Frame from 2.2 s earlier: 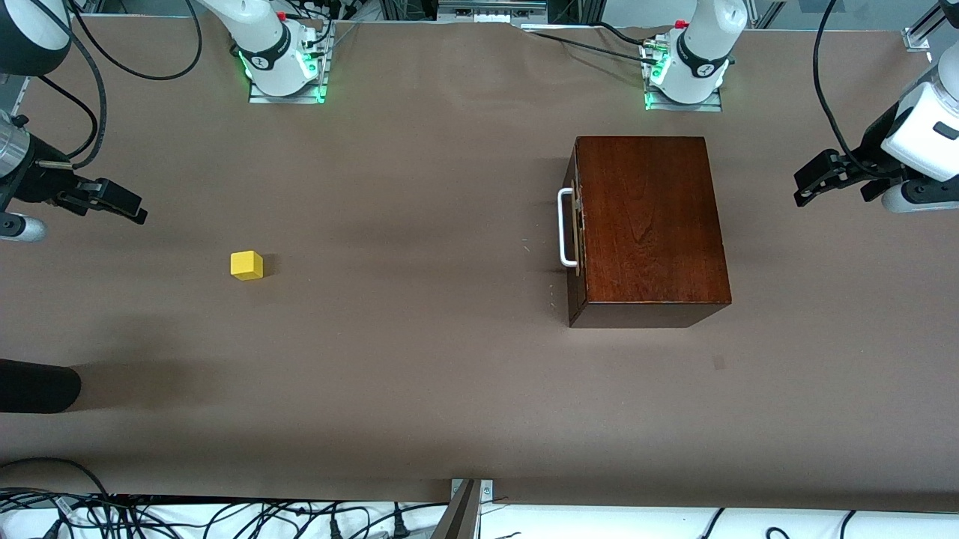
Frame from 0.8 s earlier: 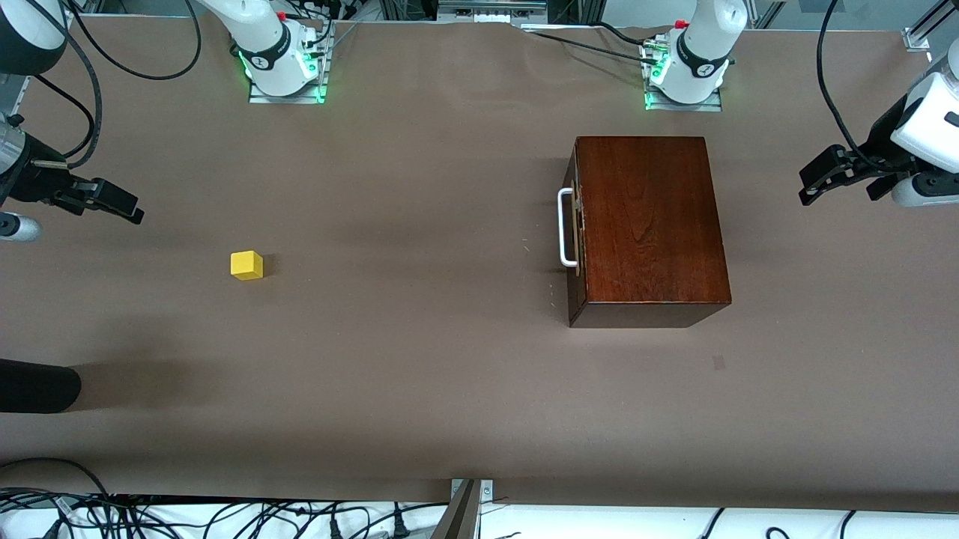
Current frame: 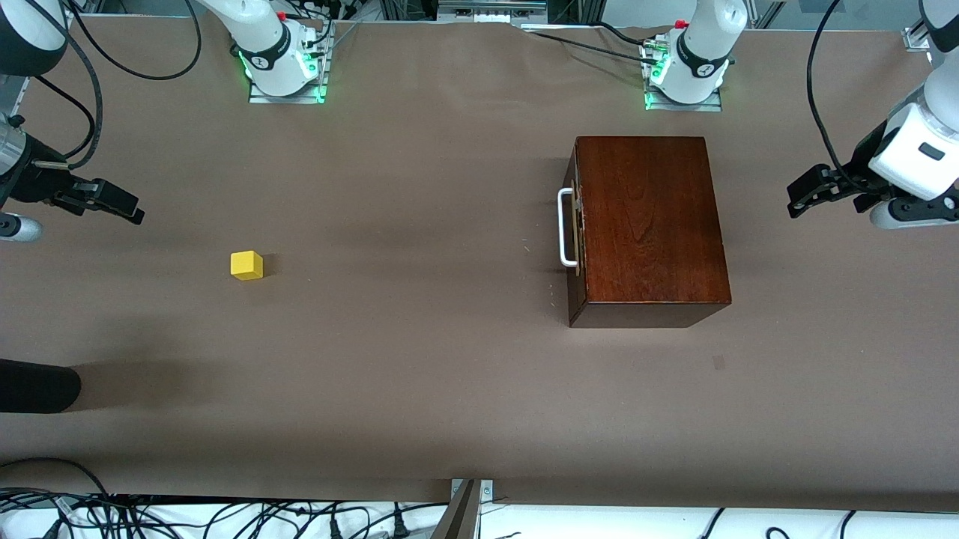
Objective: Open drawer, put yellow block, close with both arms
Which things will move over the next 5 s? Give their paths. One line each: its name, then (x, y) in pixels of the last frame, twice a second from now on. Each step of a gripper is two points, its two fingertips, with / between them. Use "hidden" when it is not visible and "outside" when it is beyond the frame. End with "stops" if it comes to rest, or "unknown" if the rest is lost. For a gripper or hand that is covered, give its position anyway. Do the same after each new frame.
robot's left gripper: (793, 210)/(854, 205) (784, 211)/(845, 207) (711, 207)/(772, 210) (573, 205)/(627, 204) (505, 215)/(550, 213) (512, 227)/(555, 226) (523, 231)/(566, 230) (528, 234)/(570, 234) (524, 238)/(565, 238) (522, 241)/(563, 239) (508, 242)/(549, 238)

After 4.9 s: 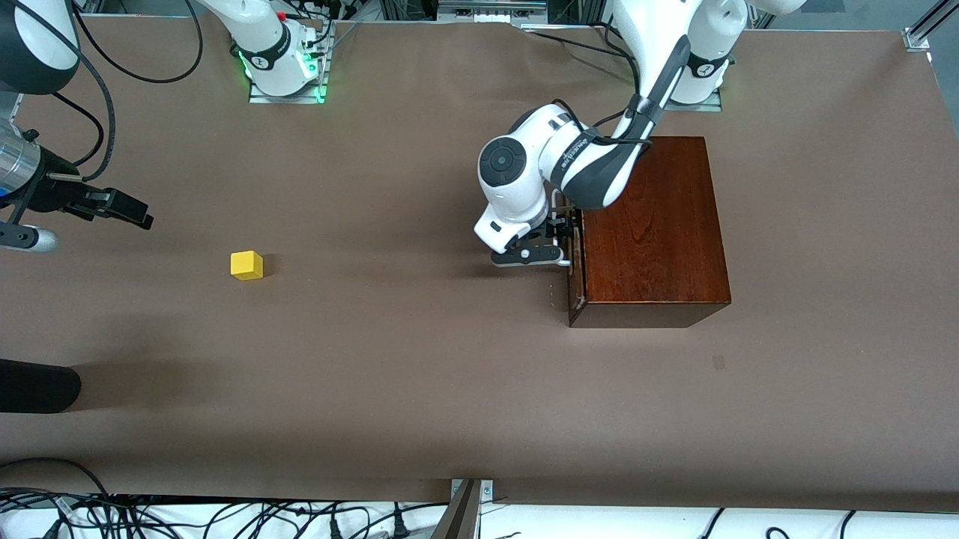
wooden drawer with white handle: (629, 229) (610, 229) (595, 229) (583, 229) (577, 229) stops
robot's left gripper: (515, 242)/(557, 238) (495, 242)/(536, 238) (482, 241)/(523, 238) (469, 241)/(510, 238) (462, 240)/(503, 237) (462, 240)/(503, 237) (462, 240)/(503, 237) (465, 241)/(506, 238) (465, 240)/(506, 237) (467, 199)/(513, 192) (496, 193)/(545, 183)
robot's right gripper: (96, 216)/(148, 223) (96, 216)/(148, 224) (96, 216)/(148, 224) (130, 230)/(181, 233) (159, 247)/(206, 242) (183, 259)/(227, 251) (197, 267)/(239, 258) (210, 272)/(250, 262) (217, 275)/(256, 266) (223, 278)/(261, 268) (235, 277)/(257, 271)

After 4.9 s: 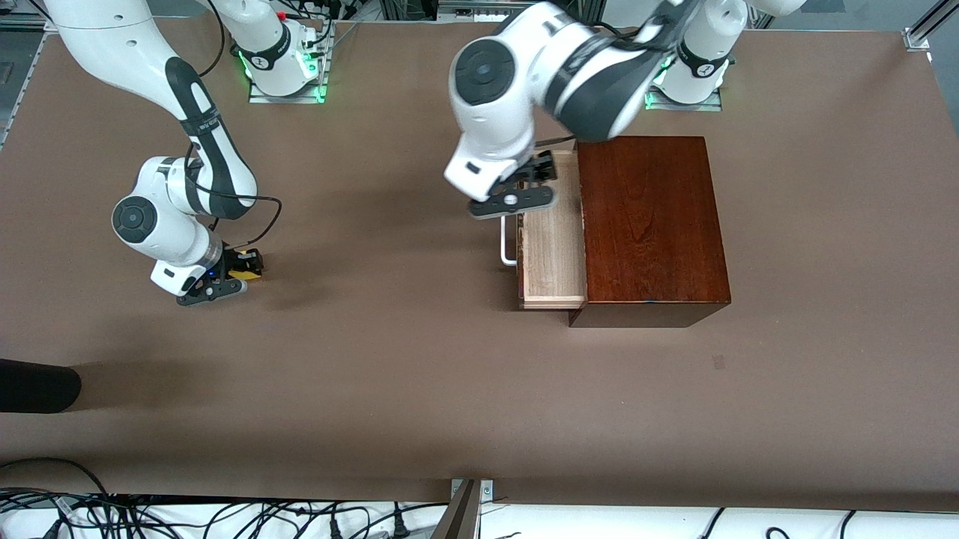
yellow block: (247, 265) (247, 266) (246, 271) (254, 268) (305, 250) (377, 206) (427, 192) (469, 187) (511, 182) (528, 192) (541, 203)
robot's left gripper: (487, 193)/(535, 184) (567, 192)/(622, 182) (695, 168)/(756, 166) (791, 162)/(852, 166) (808, 171)/(870, 174) (816, 182)/(878, 183) (813, 199)/(876, 200) (809, 206)/(872, 208) stops
robot's right gripper: (234, 277)/(257, 271) (236, 278)/(258, 272) (233, 283)/(257, 275) (238, 283)/(263, 271) (288, 270)/(314, 253) (361, 245)/(384, 224) (442, 206)/(461, 182) (481, 188)/(497, 164) (511, 192)/(524, 168) (533, 207)/(544, 184) (545, 217)/(555, 195)

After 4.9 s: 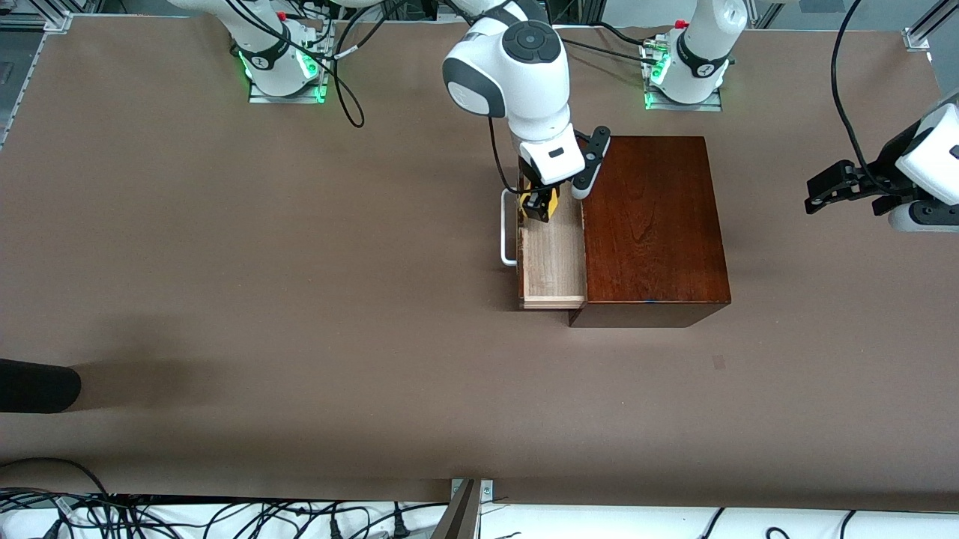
robot's right gripper: (544, 216)/(554, 194) (550, 221)/(559, 199) (549, 230)/(557, 209) (556, 225)/(563, 204) (550, 227)/(557, 206) (542, 229)/(555, 195) (513, 223)/(533, 185) (429, 244)/(463, 205) (348, 272)/(393, 240) (243, 262)/(299, 243) (152, 239)/(210, 231)

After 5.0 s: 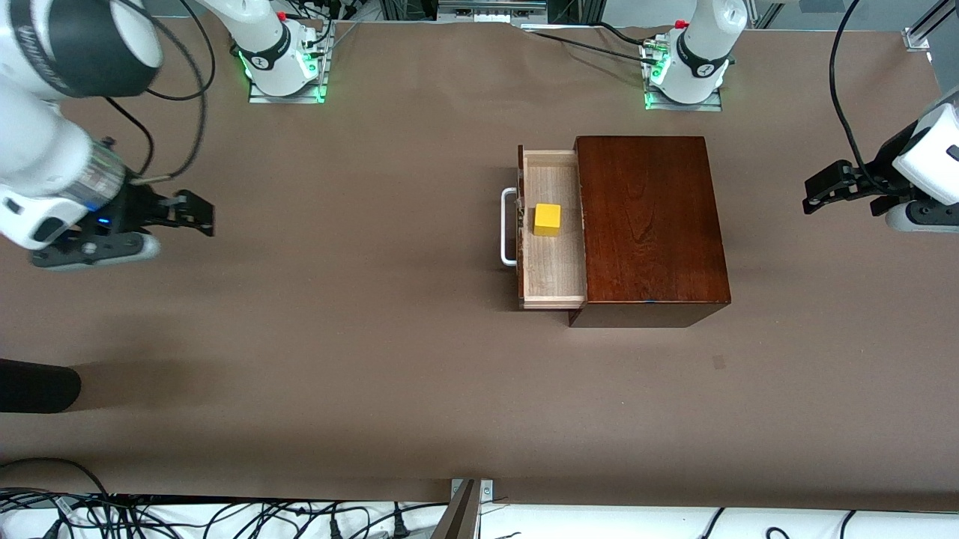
wooden drawer with white handle: (575, 229) (575, 229) (575, 229) (575, 229) (575, 229) (575, 229) (575, 229) (575, 229) (575, 229) (584, 229) (618, 229)
robot's left gripper: (807, 207)/(870, 208) (807, 206)/(871, 207) (765, 197)/(828, 201) (749, 192)/(811, 196) (663, 179)/(723, 176) (550, 195)/(600, 179) (472, 201)/(511, 177) (451, 211)/(480, 189) (481, 219)/(485, 216) (498, 228)/(498, 228) (529, 231)/(529, 231)
robot's right gripper: (151, 239)/(209, 231) (76, 208)/(134, 212) (48, 192)/(105, 201) (69, 195)/(125, 201) (70, 189)/(128, 194) stops

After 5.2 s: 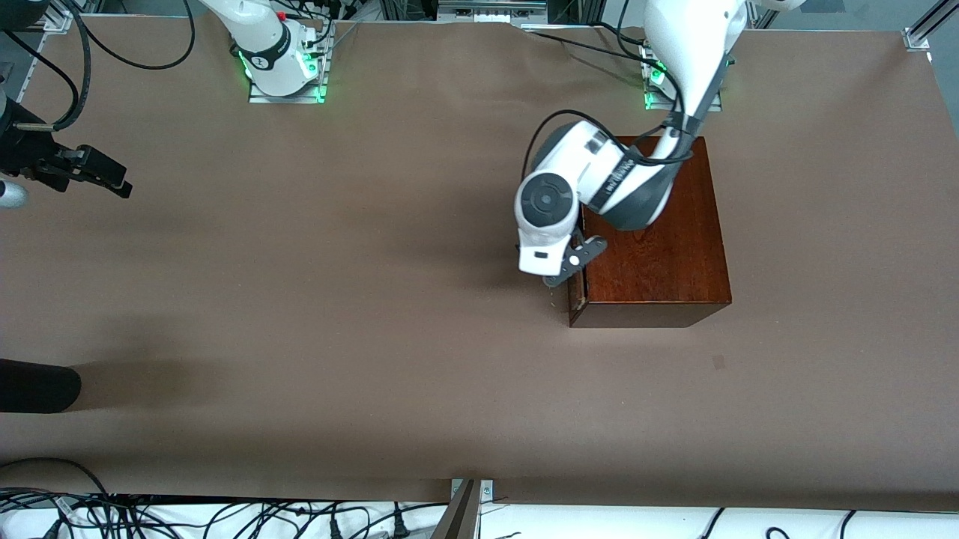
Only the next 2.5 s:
robot's left gripper: (545, 237)/(545, 237) (553, 239)/(554, 238) (561, 227)/(591, 207) (661, 204)/(712, 187) (768, 197)/(824, 190) (772, 193)/(829, 188)

